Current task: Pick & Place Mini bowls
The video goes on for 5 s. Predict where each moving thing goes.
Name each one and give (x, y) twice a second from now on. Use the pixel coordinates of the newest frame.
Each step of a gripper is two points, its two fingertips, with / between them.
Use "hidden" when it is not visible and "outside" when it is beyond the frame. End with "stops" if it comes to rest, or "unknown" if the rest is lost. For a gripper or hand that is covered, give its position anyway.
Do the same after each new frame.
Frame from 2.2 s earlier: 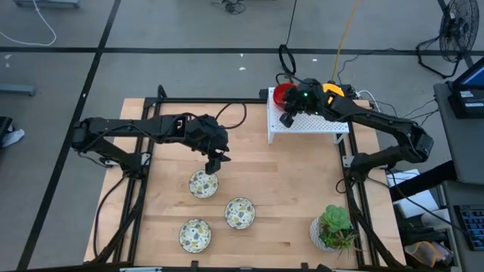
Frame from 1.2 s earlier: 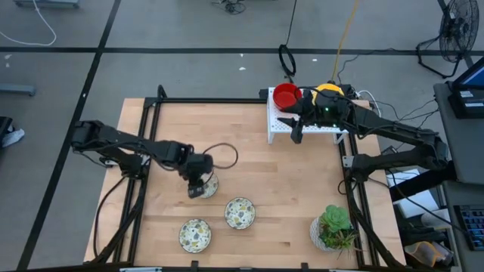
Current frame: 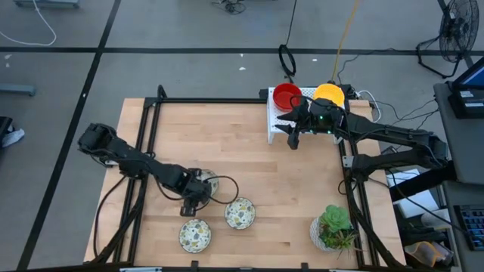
terrazzo patterned mini bowl: (205, 183) (211, 181) (234, 161) (252, 159) (255, 160) (253, 162) (253, 162) (253, 162) (253, 162) (253, 160) (258, 155)
robot's left gripper: (200, 193)/(198, 201) (207, 195)/(206, 196) (233, 174)/(233, 174) (250, 171)/(250, 172) (253, 168)/(252, 172) (249, 164)/(249, 175) (230, 154)/(232, 164) (227, 156)/(228, 164) stops
robot's right gripper: (275, 125)/(277, 118) (275, 125)/(277, 118) (274, 133)/(275, 127) (273, 138)/(274, 132) (274, 138)/(275, 132) (276, 140)/(277, 134) (267, 167)/(267, 160) (260, 178)/(259, 170) (255, 179)/(254, 170) (253, 173)/(253, 165) (254, 170)/(254, 169)

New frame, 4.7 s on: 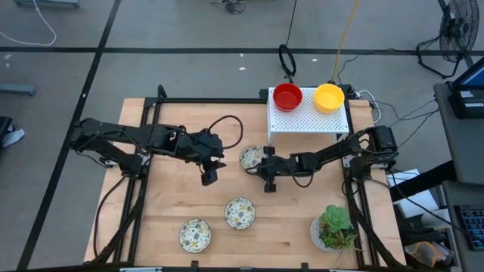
terrazzo patterned mini bowl: (253, 159) (260, 153) (290, 130) (306, 117) stops
terrazzo patterned mini bowl: (195, 236) (195, 236) (195, 236) (195, 236) (195, 236) (195, 236) (195, 236) (195, 236) (197, 234) (203, 227) (217, 197)
robot's left gripper: (225, 156)/(226, 164) (223, 157)/(225, 164) (223, 157)/(225, 164) (224, 156)/(225, 164) (224, 156)/(225, 164) (222, 170)/(222, 177) (196, 204)/(199, 209) (185, 219)/(190, 223) (188, 219)/(192, 224) (197, 223)/(197, 223) (210, 187)/(211, 188)
robot's right gripper: (254, 172)/(254, 167) (255, 169)/(255, 169) (284, 139)/(284, 139) (298, 128)/(298, 128) (297, 129)/(298, 127) (293, 125)/(298, 119) (285, 130)/(288, 122) stops

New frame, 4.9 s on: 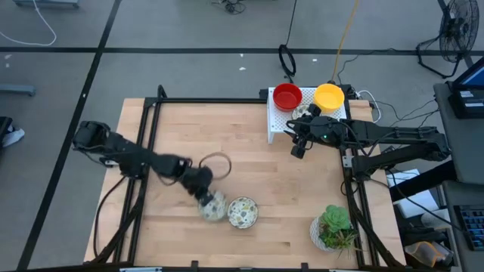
terrazzo patterned mini bowl: (213, 206) (233, 159) (236, 163) (241, 165) (238, 163) (238, 161) stops
robot's left gripper: (207, 198)/(207, 199) (225, 154)/(226, 155) (227, 157)/(228, 157) (234, 158)/(235, 158) (231, 153)/(232, 154) (231, 152)/(232, 153) (231, 152)/(232, 153) (231, 152)/(231, 153) (228, 149)/(233, 153) (227, 136)/(232, 140) (221, 122)/(223, 126)
robot's right gripper: (284, 130)/(287, 123) (282, 135)/(284, 127) (276, 141)/(278, 133) (276, 142)/(278, 134) (273, 145)/(275, 137) (273, 145)/(274, 137) (272, 150)/(273, 142) (272, 150)/(273, 142) (266, 156)/(266, 148) (255, 170)/(253, 163) (242, 177)/(240, 170)

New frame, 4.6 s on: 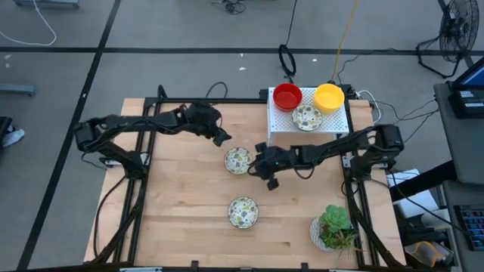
terrazzo patterned mini bowl: (238, 161) (241, 159) (244, 156) (274, 130) (309, 113) stops
terrazzo patterned mini bowl: (243, 212) (243, 212) (243, 212) (243, 212) (243, 212) (243, 212) (243, 212) (243, 212) (243, 212) (244, 211) (251, 199)
robot's left gripper: (227, 134)/(231, 138) (218, 120)/(220, 124) (206, 122)/(206, 126) (208, 126)/(207, 131) (207, 128)/(207, 133) (207, 128)/(207, 133) (207, 132)/(207, 137) (213, 154)/(215, 158) (215, 158)/(217, 163) (214, 167)/(217, 172) (213, 171)/(215, 176)
robot's right gripper: (251, 173)/(249, 165) (240, 175)/(239, 168) (243, 171)/(243, 170) (275, 137)/(275, 137) (298, 125)/(299, 125) (297, 125)/(299, 123) (288, 124)/(291, 118) (271, 175)/(270, 168) (260, 217)/(257, 211) (251, 226)/(248, 220) (248, 221)/(248, 221)

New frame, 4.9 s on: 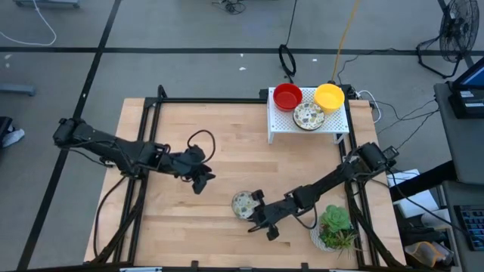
terrazzo patterned mini bowl: (247, 206) (269, 173) (291, 141) (309, 115) stops
robot's left gripper: (213, 171)/(216, 176) (212, 173)/(215, 179) (212, 172)/(215, 178) (212, 172)/(215, 178) (212, 172)/(215, 178) (212, 172)/(215, 178) (212, 172)/(215, 178) (204, 175)/(205, 182) (183, 154)/(184, 161) (183, 153)/(186, 159) (197, 174)/(197, 180)
robot's right gripper: (249, 222)/(248, 221) (251, 217)/(251, 217) (276, 165)/(276, 165) (296, 124)/(296, 124) (299, 118)/(299, 118) (299, 117)/(299, 117) (295, 118)/(299, 115) (294, 126)/(297, 121) (307, 134)/(310, 129) (296, 149)/(298, 144) (297, 148)/(299, 143)

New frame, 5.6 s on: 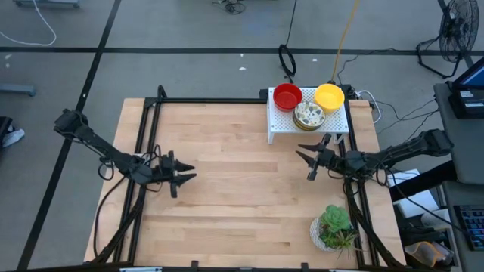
robot's left gripper: (196, 169)/(196, 175) (196, 169)/(196, 176) (193, 166)/(194, 172) (185, 153)/(184, 158) (178, 132)/(178, 136) (171, 121)/(172, 124) stops
robot's right gripper: (296, 151)/(298, 146) (296, 152)/(298, 147) (297, 152)/(299, 147) (305, 145)/(307, 140) (314, 135)/(317, 131) (328, 122)/(331, 118) (332, 113)/(336, 110) stops

